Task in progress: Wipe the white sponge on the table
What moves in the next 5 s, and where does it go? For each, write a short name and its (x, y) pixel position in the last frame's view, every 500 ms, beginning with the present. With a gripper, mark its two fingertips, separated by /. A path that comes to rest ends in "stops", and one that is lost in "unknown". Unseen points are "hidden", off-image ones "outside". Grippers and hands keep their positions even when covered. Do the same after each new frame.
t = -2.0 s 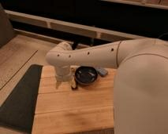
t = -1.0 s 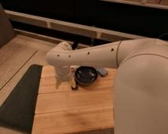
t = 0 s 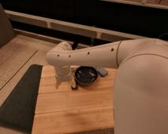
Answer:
robot's right gripper: (58, 89)/(74, 87) (57, 90)/(73, 87) (58, 91)/(74, 86) (64, 90)/(79, 84) (85, 76)/(97, 68) (85, 76)/(97, 68) (98, 76)/(109, 68) (108, 69)/(118, 62) (107, 70)/(117, 63) (101, 67)/(110, 59) (103, 65)/(109, 56)

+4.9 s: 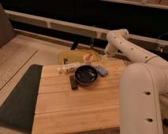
grey-white sponge: (101, 71) (101, 71) (101, 71) (101, 71) (101, 71) (101, 71) (101, 71) (101, 71) (101, 71) (106, 73) (107, 75)
robot's right gripper: (102, 65)/(108, 56) (104, 66)/(110, 58) (103, 67)/(109, 59) (103, 67)/(109, 60) (101, 68)/(107, 61) (100, 73)/(105, 67) (99, 73)/(104, 67) (100, 71)/(101, 70) (100, 71)/(100, 71) (104, 73)/(105, 72) (107, 74)/(107, 74)

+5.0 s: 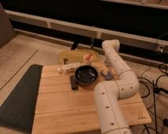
grey-white sponge: (107, 75) (106, 70) (100, 69) (97, 69) (100, 71) (102, 73) (107, 74) (106, 73) (102, 71) (101, 70) (101, 71)
robot's right gripper: (107, 74)/(107, 74) (105, 69)/(105, 69) (99, 68)/(99, 68) (96, 68)/(96, 67) (99, 70)/(99, 69) (101, 73)/(102, 72) (106, 74)/(107, 73) (106, 73)/(107, 72) (101, 70)/(101, 69) (98, 72)/(99, 71) (98, 74)/(98, 74)

